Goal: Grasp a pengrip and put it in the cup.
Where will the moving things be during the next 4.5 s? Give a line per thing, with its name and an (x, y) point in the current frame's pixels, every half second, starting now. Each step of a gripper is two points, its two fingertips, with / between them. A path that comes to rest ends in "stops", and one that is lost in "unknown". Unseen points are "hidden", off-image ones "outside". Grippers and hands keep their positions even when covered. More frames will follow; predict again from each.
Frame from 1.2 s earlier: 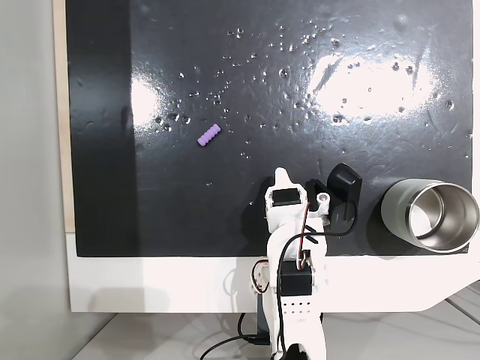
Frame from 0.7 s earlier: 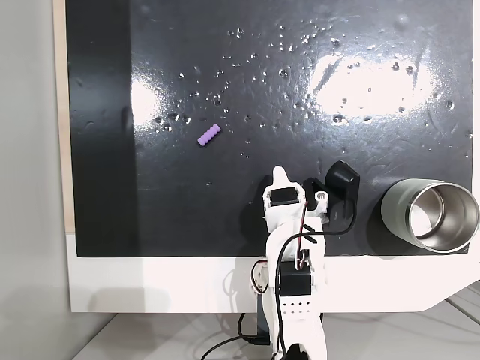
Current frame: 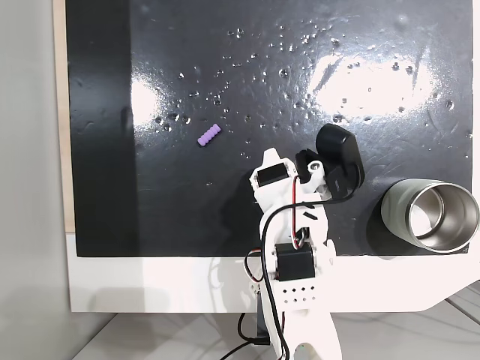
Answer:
gripper: (275, 149)/(275, 149) (245, 130)/(237, 117) (233, 138)/(220, 120) (226, 140)/(212, 122) (218, 136)/(209, 125) (218, 136)/(217, 135) (263, 132)/(263, 132) (388, 169)/(388, 168) (468, 233)/(468, 232) outside/(478, 217)

